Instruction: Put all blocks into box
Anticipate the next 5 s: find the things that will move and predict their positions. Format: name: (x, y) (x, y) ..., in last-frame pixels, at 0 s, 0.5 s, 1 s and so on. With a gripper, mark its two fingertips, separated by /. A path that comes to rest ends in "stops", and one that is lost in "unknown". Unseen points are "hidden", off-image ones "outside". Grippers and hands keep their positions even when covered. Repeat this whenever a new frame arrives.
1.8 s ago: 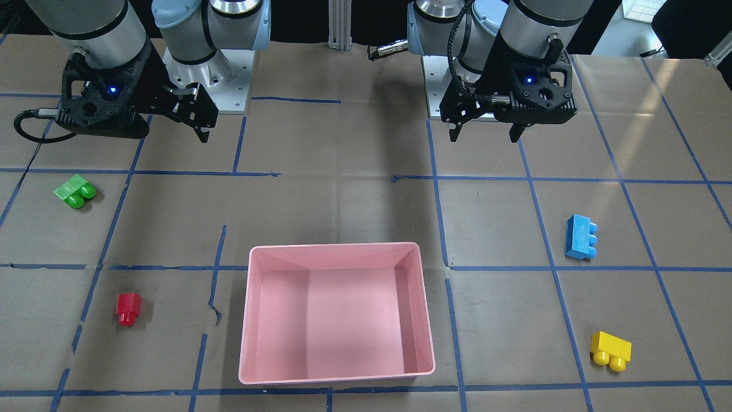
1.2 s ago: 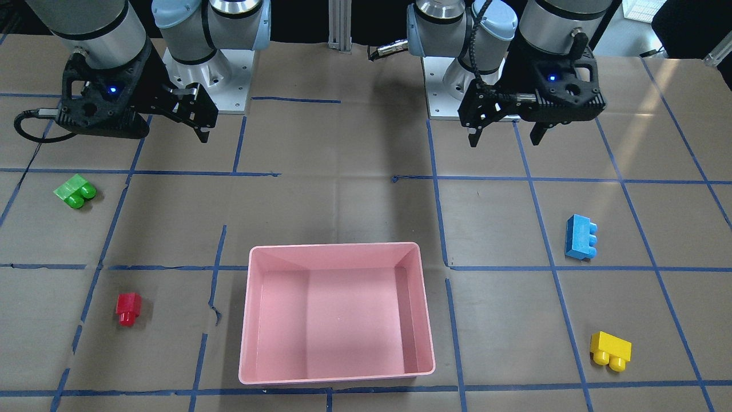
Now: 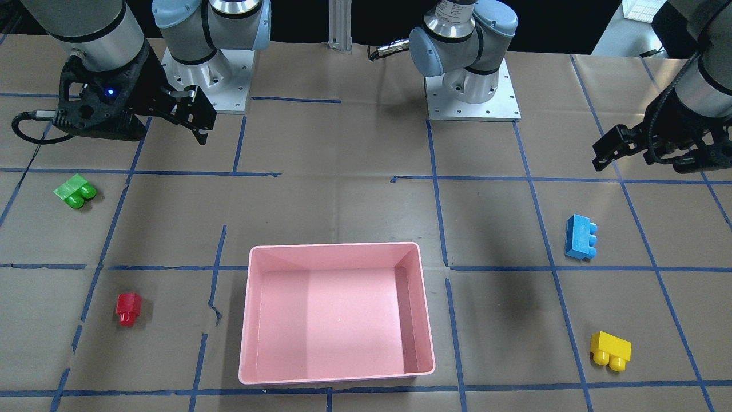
green block: (75, 191) (75, 191) (75, 191) (75, 191) (75, 191) (75, 191) (75, 191) (75, 191) (75, 191) (65, 191) (48, 191)
blue block: (581, 237) (581, 237) (581, 237) (581, 237) (581, 237) (581, 237) (581, 241) (581, 255) (581, 269) (532, 289) (457, 313)
robot's left gripper: (647, 182)/(600, 182) (635, 220)/(592, 213) (611, 237)/(572, 226) (607, 250)/(570, 238) (601, 251)/(565, 239) (596, 247)/(560, 235) (595, 249)/(564, 238) (610, 256)/(584, 248) (612, 272)/(582, 266) (519, 288)/(486, 278) (419, 318)/(388, 306)
robot's right gripper: (199, 144)/(141, 139) (131, 163)/(72, 157) (26, 162)/outside (15, 155)/outside (47, 182)/(13, 163) (76, 201)/(45, 182) (84, 202)/(55, 184) (93, 197)/(64, 179) (91, 202)/(64, 183) (88, 201)/(68, 188) (83, 202)/(63, 189)

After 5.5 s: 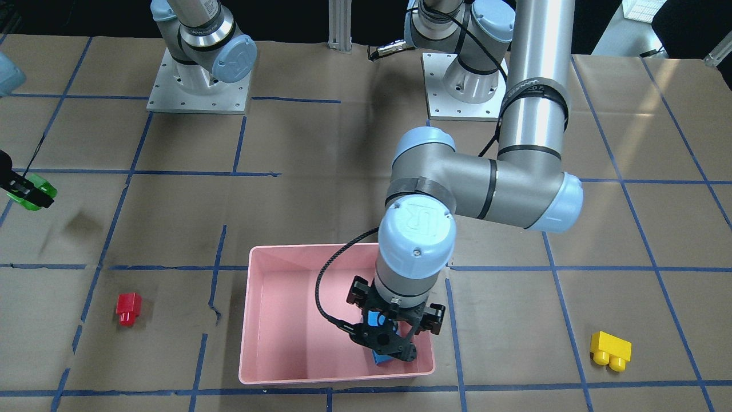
green block: (32, 191) (67, 200) (102, 209) (148, 227) (215, 262) (282, 296) (289, 304) (298, 308) (303, 310) stops
yellow block: (611, 350) (611, 350) (611, 350) (611, 350) (611, 350) (611, 350) (614, 352) (620, 353) (627, 356) (639, 360) (534, 348)
robot's left gripper: (413, 329)/(367, 312) (511, 329)/(460, 313) (604, 326)/(553, 311) (623, 331)/(578, 337) (620, 323)/(589, 348) (624, 332)/(599, 362) (621, 335)/(596, 365) (621, 338)/(600, 363) (622, 344)/(605, 363) (634, 345)/(614, 364) (565, 350)/(531, 359)
robot's right gripper: (51, 204)/(30, 191) (22, 202)/outside (64, 210)/(25, 202) (210, 221)/(172, 218) (290, 259)/(257, 258) (300, 293)/(269, 291) (306, 304)/(270, 302) (298, 304)/(246, 301) (216, 308)/(160, 304) (131, 307)/(74, 308) (131, 299)/(81, 304)

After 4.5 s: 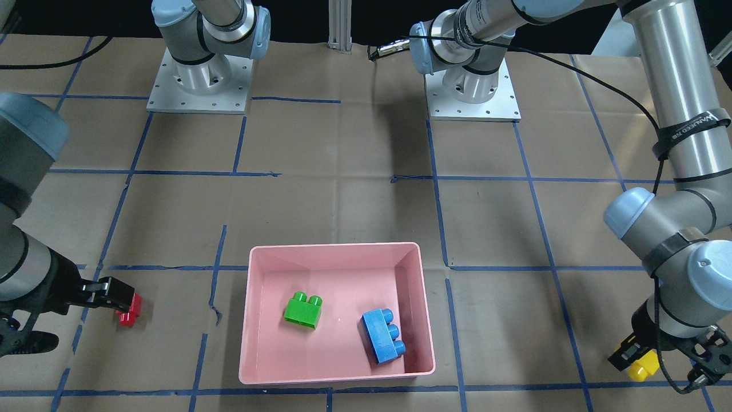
yellow block: (639, 360) (534, 348) (428, 335) (354, 325) (343, 322) (332, 318) stops
red block: (128, 308) (128, 308) (128, 308) (125, 309) (116, 314) (106, 319) (169, 313) (231, 307) (276, 303) (288, 304) (300, 304)
robot's left gripper: (634, 345)/(614, 364) (565, 350)/(531, 359) (412, 324)/(378, 318) (374, 313)/(339, 303) (402, 284)/(350, 271) (470, 206)/(411, 199) (511, 170)/(452, 168) (513, 163)/(455, 160) stops
robot's right gripper: (131, 307)/(74, 308) (131, 299)/(81, 304) (151, 302)/(106, 306) (150, 307)/(108, 310) (139, 310)/(122, 311) (124, 317)/(105, 318) (143, 309)/(122, 309) (265, 299)/(246, 296) (317, 305)/(299, 303) (325, 306)/(283, 301) (270, 275)/(216, 269)

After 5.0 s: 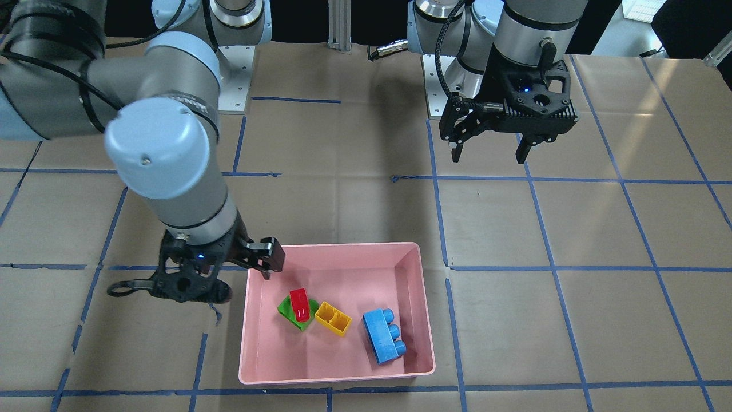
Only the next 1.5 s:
robot's right gripper: (270, 275)/(216, 269) (213, 200)/(156, 199) (208, 159)/(152, 159) (207, 152)/(149, 152)

